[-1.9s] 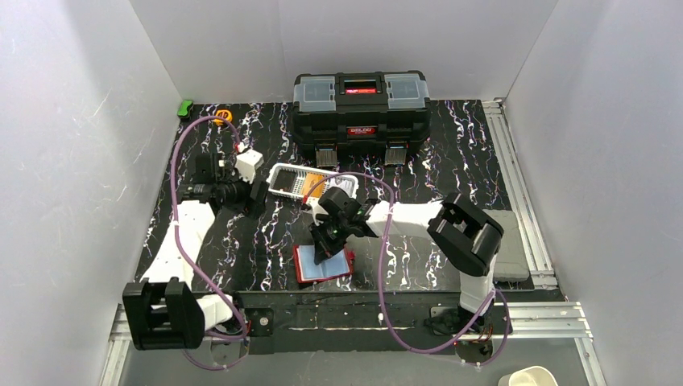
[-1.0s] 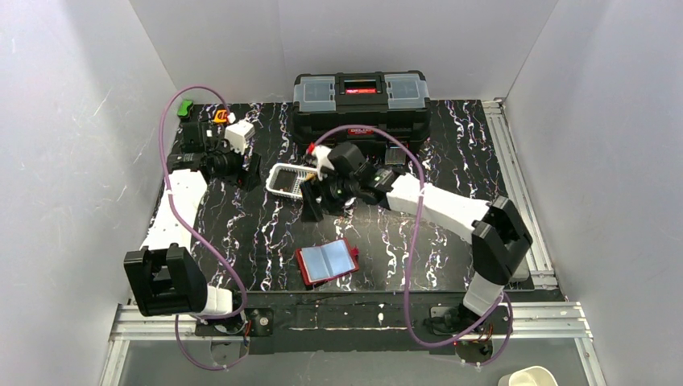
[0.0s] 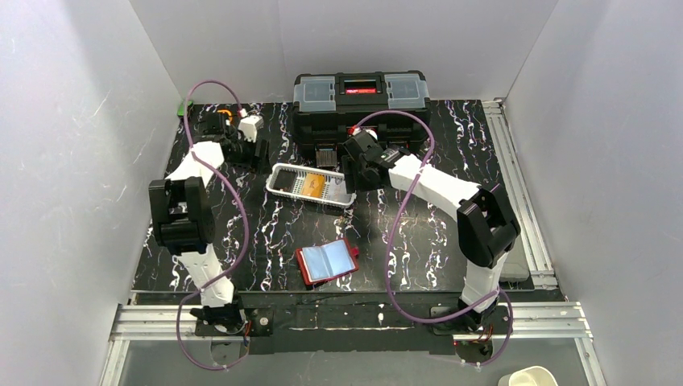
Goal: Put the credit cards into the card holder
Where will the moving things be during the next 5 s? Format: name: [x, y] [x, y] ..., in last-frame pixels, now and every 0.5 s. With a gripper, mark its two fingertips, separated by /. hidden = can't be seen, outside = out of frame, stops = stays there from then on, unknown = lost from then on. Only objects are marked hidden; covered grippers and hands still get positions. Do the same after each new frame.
white plastic basket: [312, 184] [311, 186] [311, 186] [317, 190] [325, 196] [330, 200] [331, 200] stops
orange card: [313, 184] [313, 184] [313, 184] [318, 189] [326, 196] [331, 200] [332, 200] stops
silver card: [339, 189] [339, 189] [339, 189] [345, 193] [353, 198] [358, 200] [360, 200] stops
black card: [285, 180] [285, 180] [285, 180] [290, 186] [297, 193] [301, 198] stops
left gripper: [257, 173]/[266, 170] [267, 175]/[276, 173] [270, 177]/[278, 175] [274, 185]/[282, 182] [278, 194]/[286, 191] [280, 200]/[289, 196] [280, 201]/[290, 195] [279, 202]/[292, 194] [279, 203]/[293, 193] [274, 203]/[289, 193] [268, 203]/[284, 192]
right gripper: [348, 193]/[356, 189] [350, 196]/[357, 192] [351, 196]/[358, 192] [358, 201]/[365, 197] [366, 207]/[373, 203] [363, 207]/[372, 204] [349, 200]/[359, 197] [335, 193]/[346, 191] [320, 186]/[333, 185] [314, 191]/[327, 189] [311, 200]/[323, 197]

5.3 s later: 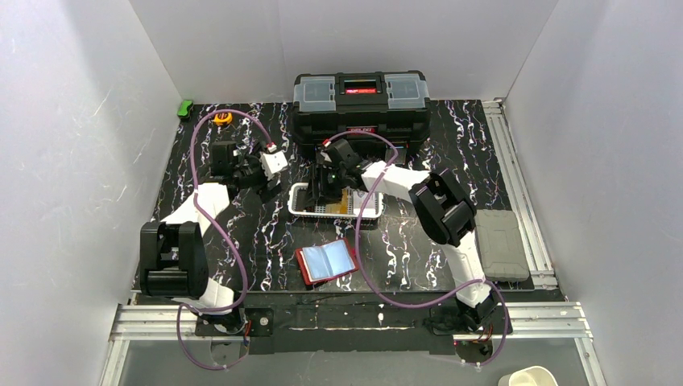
left gripper: [265, 203]/[281, 192] [265, 204]/[282, 193] [266, 206]/[282, 194] [266, 206]/[282, 194] [266, 206]/[283, 194] [266, 206]/[284, 194] [264, 206]/[282, 194] [263, 206]/[281, 194] [263, 207]/[281, 195] [263, 212]/[280, 202] [268, 219]/[282, 211]

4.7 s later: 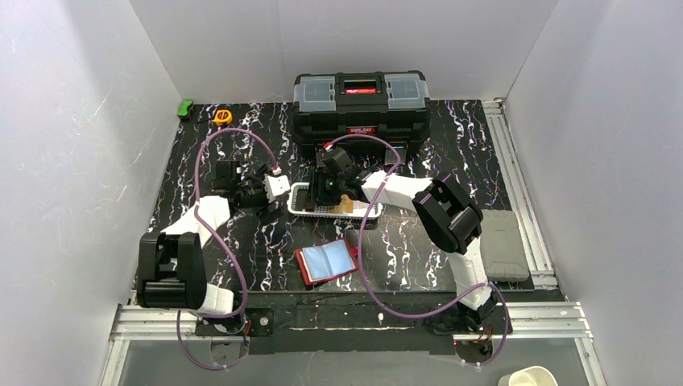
left gripper: [264, 218]/[280, 209] [272, 220]/[285, 212] [280, 222]/[289, 215] [280, 223]/[290, 216] [281, 224]/[290, 216] [280, 223]/[290, 216] [280, 221]/[289, 214] [279, 221]/[289, 213] [279, 221]/[288, 213] [273, 219]/[286, 213] [265, 220]/[280, 214]
right gripper: [308, 205]/[319, 203] [307, 204]/[317, 201] [305, 203]/[315, 200] [303, 201]/[313, 198] [300, 197]/[311, 196] [297, 193]/[310, 193] [302, 197]/[314, 195] stops

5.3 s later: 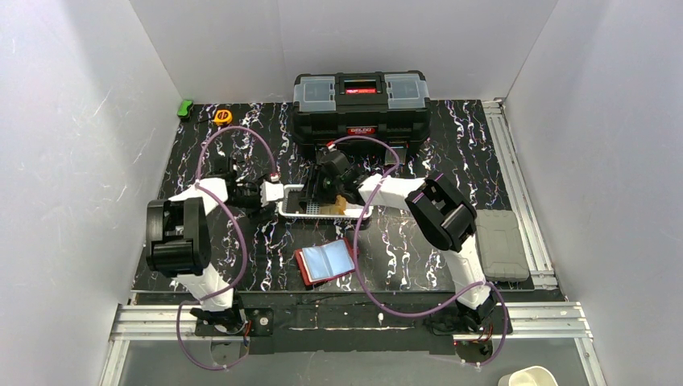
left gripper: [259, 222]/[275, 214] [262, 222]/[278, 215] [264, 222]/[281, 216] [266, 223]/[285, 216] [267, 223]/[285, 216] [266, 222]/[285, 216] [267, 218]/[285, 212] [274, 208]/[288, 205] [283, 203]/[293, 198] [290, 200]/[298, 194] [290, 203]/[297, 197]
right gripper: [301, 200]/[313, 200] [303, 201]/[314, 201] [306, 202]/[316, 202] [308, 204]/[318, 203] [313, 202]/[322, 201] [317, 199]/[326, 200] [313, 194]/[321, 196] [302, 189]/[308, 194] [301, 194]/[307, 199] [302, 197]/[308, 202] [307, 196]/[312, 201]

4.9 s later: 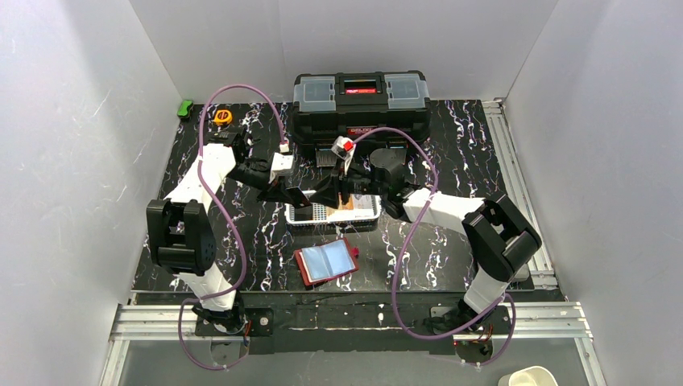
black card: [298, 197] [301, 198] [304, 199] [305, 204] [306, 205] [306, 201] [306, 197] [304, 195] [300, 203] [290, 238] [280, 267]
black card: hidden hidden [306, 204] [308, 208] [309, 210] [309, 206] [309, 203] [308, 201] [307, 206] [305, 224] [303, 240]

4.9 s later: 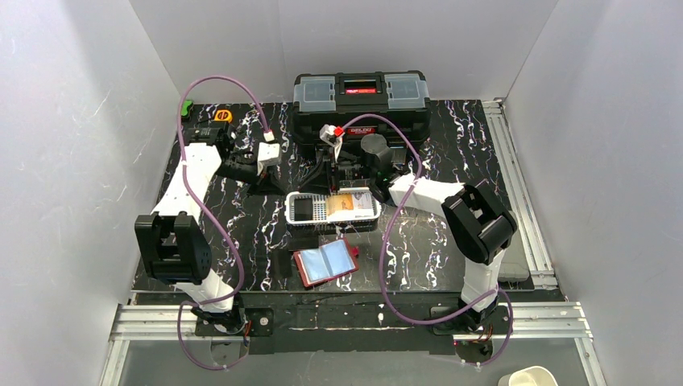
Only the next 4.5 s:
black card: [282, 265] [274, 274] [269, 280] stops
left gripper: [280, 195]/[287, 192] [275, 205]/[285, 203] [264, 214]/[277, 211] [241, 219]/[260, 212] [225, 223]/[247, 213] [226, 221]/[242, 210] [225, 216]/[239, 207] [225, 214]/[240, 205] stops
right gripper: [298, 187]/[308, 191] [303, 200]/[315, 202] [304, 215]/[317, 215] [297, 232]/[308, 235] [294, 253]/[304, 259] [293, 275]/[303, 282] [275, 277]/[287, 281] [270, 281]/[286, 277] [269, 288]/[286, 282] [267, 292]/[284, 286]

